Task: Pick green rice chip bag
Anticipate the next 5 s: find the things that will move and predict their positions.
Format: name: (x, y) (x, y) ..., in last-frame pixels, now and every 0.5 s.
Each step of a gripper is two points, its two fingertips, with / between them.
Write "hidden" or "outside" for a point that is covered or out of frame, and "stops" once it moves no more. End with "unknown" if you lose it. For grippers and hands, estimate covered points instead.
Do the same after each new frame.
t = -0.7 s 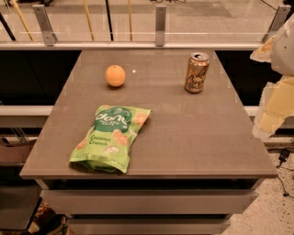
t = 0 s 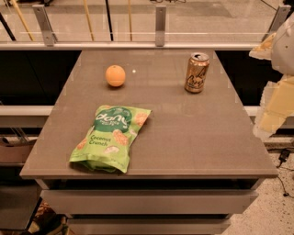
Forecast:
robot gripper: (249, 55)/(259, 138) (238, 48)/(258, 138) (213, 46)/(245, 134) (180, 47)/(227, 127) (148, 48)/(209, 120) (141, 60)/(202, 123) (132, 67)/(192, 124) (116, 77)/(177, 126) (93, 87)/(160, 126) (72, 98)/(144, 129) (69, 109)/(139, 140)

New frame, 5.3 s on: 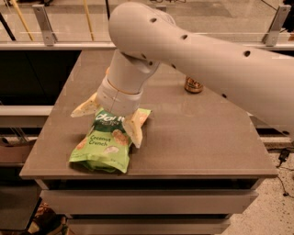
green rice chip bag: (110, 138) (110, 138) (106, 136) (100, 134) (102, 130) (109, 125) (116, 121) (127, 105) (137, 87) (143, 73) (149, 59)
robot gripper: (71, 116)/(138, 148) (77, 122)/(141, 150) (81, 125)/(133, 148) (85, 127)/(120, 143) (92, 126)/(119, 138) (100, 122)/(125, 134) (107, 118)/(131, 129) (119, 103)/(143, 114) (130, 85)/(153, 99) (137, 71)/(161, 86) (145, 57)/(168, 73)

